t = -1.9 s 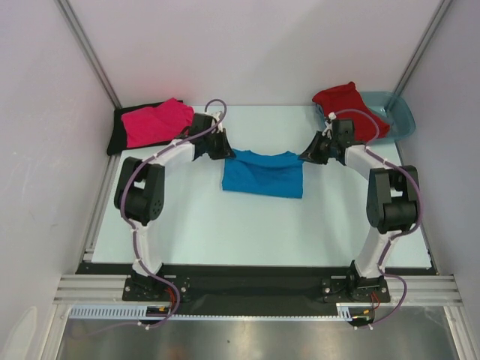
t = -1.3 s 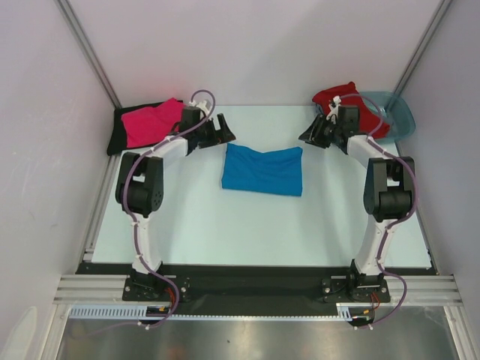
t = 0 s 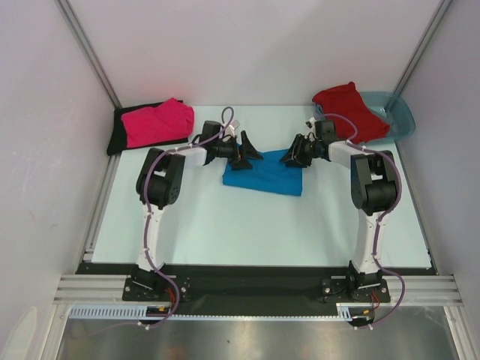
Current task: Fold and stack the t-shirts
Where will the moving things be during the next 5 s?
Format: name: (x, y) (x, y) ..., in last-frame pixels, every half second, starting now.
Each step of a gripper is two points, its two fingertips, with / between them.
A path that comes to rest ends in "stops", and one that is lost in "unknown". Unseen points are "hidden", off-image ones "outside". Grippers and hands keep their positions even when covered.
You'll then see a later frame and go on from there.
robot's left gripper: (252, 167)/(262, 158) (240, 156)/(249, 147) (226, 156)/(239, 148) (237, 123)/(246, 117) (250, 146)/(252, 136) (241, 139)/(252, 132) (229, 145)/(244, 141) (219, 133)/(236, 130) (223, 139)/(239, 136) (232, 140)/(247, 138) (243, 162)/(257, 159)
robot's right gripper: (282, 161)/(287, 164) (292, 147)/(297, 150) (294, 143)/(299, 146) (280, 138)/(285, 140) (275, 148)/(279, 151) (268, 160)/(273, 162) (263, 163)/(267, 165) (243, 165)/(244, 169) (240, 175)/(243, 179) (244, 177)/(248, 180) (250, 161)/(255, 164)

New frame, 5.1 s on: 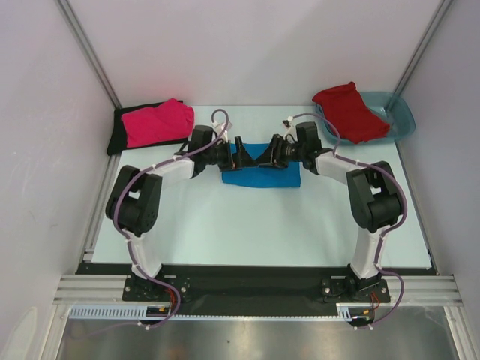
blue t-shirt: (261, 165) (261, 165) (261, 165) (247, 170) stops
robot's left gripper: (243, 168)/(257, 165) (240, 179)/(256, 175) (238, 179)/(255, 177) (213, 181)/(235, 179) (204, 172)/(227, 169) (195, 168)/(219, 164) (181, 146)/(207, 141) (174, 133)/(202, 130) (175, 130)/(203, 126) (179, 145)/(203, 141) (184, 153)/(207, 149)
robot's right gripper: (254, 163)/(259, 165) (261, 161)/(266, 164) (273, 165)/(280, 168) (289, 165)/(297, 167) (287, 170)/(296, 173) (291, 168)/(302, 170) (287, 159)/(303, 159) (285, 152)/(304, 151) (285, 150)/(307, 148) (289, 156)/(311, 156) (296, 158)/(317, 159)

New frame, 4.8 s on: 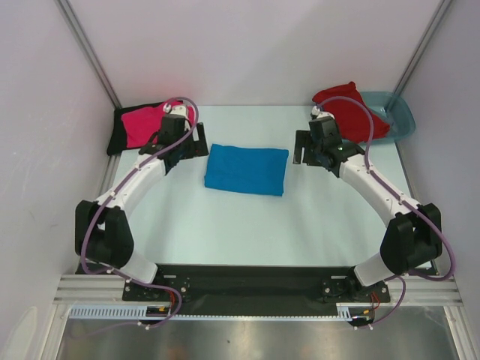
blue t-shirt: (247, 170) (247, 170) (247, 170) (251, 171) (258, 174) (254, 156) (227, 129) (190, 114) (156, 105) (151, 114) (150, 121)
robot's left gripper: (181, 151)/(205, 148) (194, 168)/(214, 164) (203, 163)/(221, 159) (216, 165)/(233, 163) (237, 174)/(237, 174) (241, 147)/(241, 147) (223, 108)/(223, 108) (181, 98)/(181, 98) (135, 92)/(135, 92) (123, 119)/(137, 111) (106, 110)/(128, 100)
robot's right gripper: (296, 158)/(317, 159) (298, 157)/(318, 159) (299, 157)/(320, 158) (300, 158)/(321, 160) (304, 162)/(325, 164) (307, 164)/(328, 166) (308, 163)/(329, 166) (307, 166)/(327, 168) (301, 169)/(321, 171) (299, 171)/(319, 172) (299, 174)/(319, 176)

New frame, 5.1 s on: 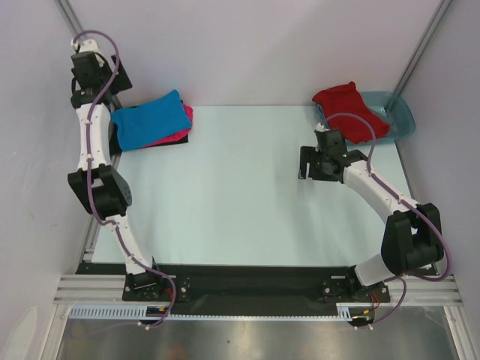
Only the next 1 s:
robot's left gripper: (101, 89)/(126, 80) (159, 89)/(186, 85) (170, 149)/(196, 147)

